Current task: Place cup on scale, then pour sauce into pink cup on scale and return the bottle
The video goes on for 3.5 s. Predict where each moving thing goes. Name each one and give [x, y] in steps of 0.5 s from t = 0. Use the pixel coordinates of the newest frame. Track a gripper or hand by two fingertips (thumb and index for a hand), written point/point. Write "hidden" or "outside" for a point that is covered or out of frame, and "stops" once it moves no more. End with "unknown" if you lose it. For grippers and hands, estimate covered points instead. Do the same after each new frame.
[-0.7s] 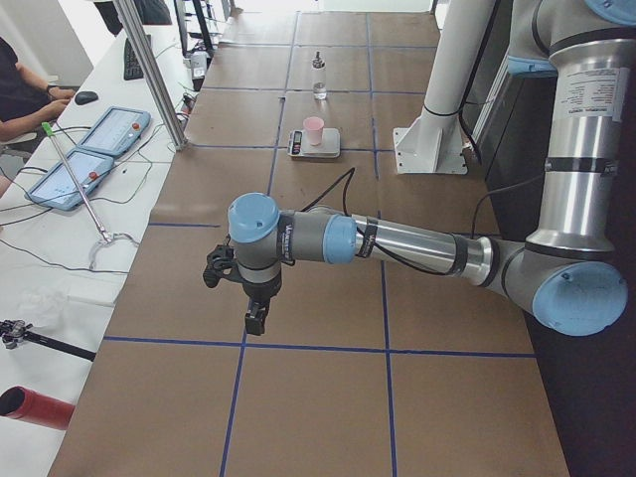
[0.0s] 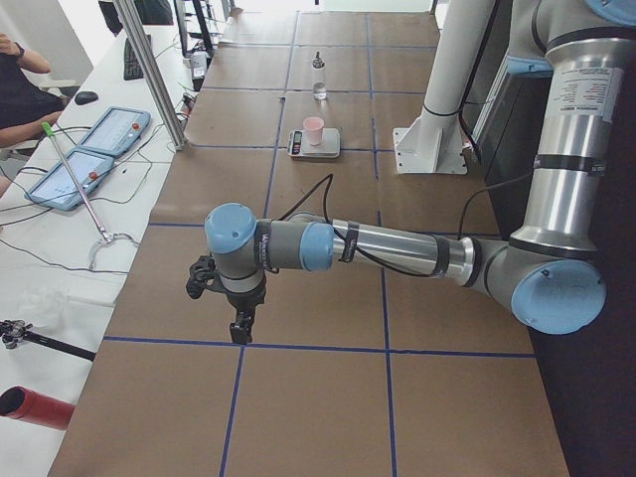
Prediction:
human hand with wristwatch on the right: [1, 40]/[0, 35] outside outside outside outside [22, 63]/[14, 66] [48, 74]/[47, 75] [81, 87]/[89, 87]
robot's left gripper: [249, 338]/[260, 303] [250, 342]/[261, 307] [263, 342]/[271, 305] [269, 340]/[276, 304] stops

